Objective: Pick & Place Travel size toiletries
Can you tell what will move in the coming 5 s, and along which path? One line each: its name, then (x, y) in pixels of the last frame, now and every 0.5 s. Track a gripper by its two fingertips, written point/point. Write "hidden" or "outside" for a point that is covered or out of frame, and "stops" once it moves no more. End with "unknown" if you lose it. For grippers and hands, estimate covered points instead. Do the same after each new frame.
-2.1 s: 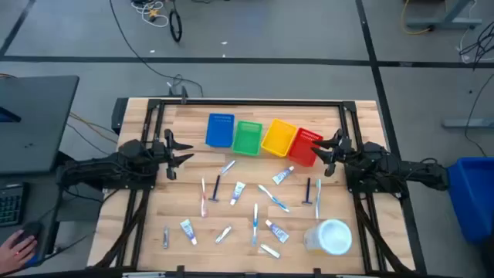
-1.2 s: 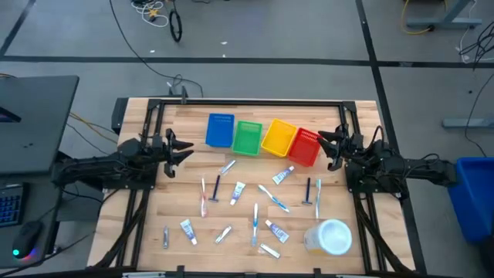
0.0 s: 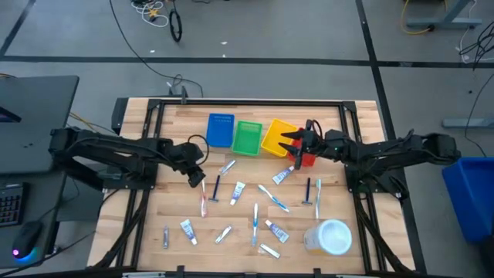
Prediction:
robot's left gripper: (203, 171)/(206, 176) (215, 175)/(219, 183) (216, 175)/(220, 183) (217, 176)/(221, 184) (217, 178)/(220, 183) (218, 178)/(219, 179) (222, 141)/(224, 142) (223, 120)/(224, 121) (227, 120)/(229, 121) (226, 120)/(230, 122) (233, 117)/(237, 121)

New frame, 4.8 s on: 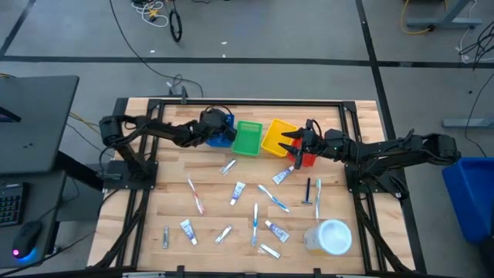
silver nail clipper: (228, 167) (228, 167) (228, 167) (228, 167) (228, 167) (228, 167) (228, 167) (243, 167) hidden hidden hidden
robot's left gripper: (229, 118)/(233, 121) (238, 132)/(241, 137) (228, 158)/(233, 165) (224, 162)/(229, 169) (223, 164)/(229, 171) (225, 164)/(231, 170) (228, 167)/(229, 169) (239, 171)/(241, 173) (248, 146)/(250, 148) (247, 142)/(249, 144) (249, 137)/(252, 141)

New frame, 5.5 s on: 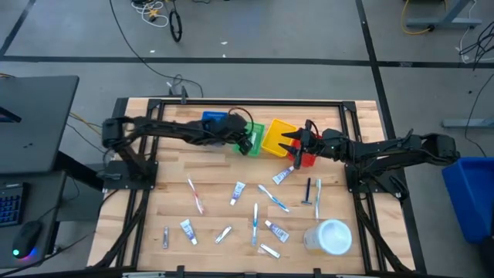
small toothpaste tube: (283, 175) (283, 175) (283, 175) (283, 175) (280, 177) (278, 178) (276, 174) (276, 149) (277, 130) (280, 132) (281, 133)
robot's left gripper: (247, 131)/(251, 135) (224, 130)/(227, 135) (216, 140)/(218, 144) stops
robot's right gripper: (278, 144)/(281, 135) (278, 160)/(278, 150) (273, 183)/(271, 172) (278, 186)/(275, 174) (284, 185)/(280, 172) (285, 183)/(283, 176) (267, 181)/(267, 177) (265, 138)/(267, 134) (273, 135)/(276, 132) (277, 135)/(280, 132) (278, 135)/(281, 131)

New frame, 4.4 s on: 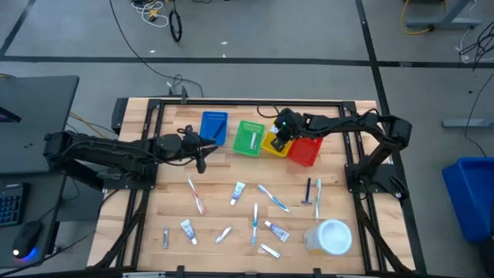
blue and white toothbrush: (273, 198) (273, 198) (273, 198) (273, 198) (273, 198) (273, 198) (274, 194) (277, 177) (287, 157) (301, 142) (304, 143)
robot's right gripper: (277, 135)/(280, 132) (278, 134)/(281, 131) (277, 134)/(282, 127) (269, 149)/(273, 141) (268, 192)/(269, 180) (269, 200)/(271, 190) (269, 196)/(271, 191) (267, 189)/(268, 188) (286, 147)/(287, 145) (302, 137)/(304, 137) (302, 140)/(304, 139)

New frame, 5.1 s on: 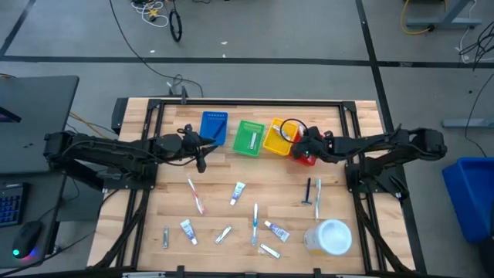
dark blue razor: (307, 192) (307, 192) (307, 192) (307, 192) (307, 192) (307, 192) (307, 192) hidden (276, 192) (245, 158) (243, 148)
robot's left gripper: (216, 141)/(218, 146) (216, 141)/(218, 146) (215, 140)/(217, 144) (215, 140)/(218, 145) (216, 140)/(218, 144) (216, 139)/(218, 144) (216, 141)/(218, 145) (216, 141)/(218, 145) (216, 141)/(218, 145) (219, 148)/(220, 152) (228, 154)/(228, 160)
robot's right gripper: (302, 140)/(304, 139) (300, 137)/(307, 134) (276, 127)/(282, 121) (267, 161)/(268, 149) (272, 189)/(268, 177) (307, 195)/(300, 185) (311, 195)/(304, 187) (303, 195)/(300, 191) (277, 194)/(276, 193) (246, 160)/(246, 158) (242, 149)/(242, 147)

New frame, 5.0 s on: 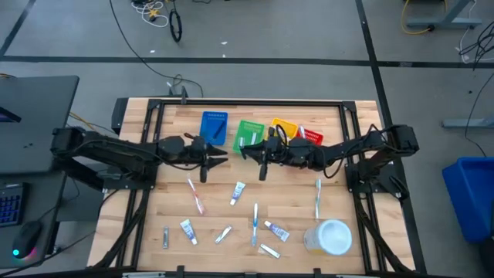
dark blue razor: (243, 148) (239, 149) (236, 149) (233, 148) (232, 148) (227, 135) hidden hidden hidden hidden hidden
robot's left gripper: (228, 154)/(228, 160) (236, 153)/(236, 162) (239, 149)/(239, 158) (239, 153)/(239, 157) (238, 153)/(239, 155) (233, 142)/(234, 144) (213, 128)/(215, 130) (210, 130)/(211, 131) (208, 128)/(209, 129) (208, 134)/(210, 135) (211, 131)/(215, 134)
robot's right gripper: (242, 149)/(242, 147) (238, 150)/(239, 148) (235, 150)/(235, 149) (232, 151)/(232, 150) (232, 149)/(233, 148) (236, 147)/(239, 141) (246, 157)/(249, 152) (246, 157)/(248, 152) (246, 156)/(248, 152) (244, 158)/(247, 153) (243, 171)/(245, 162)

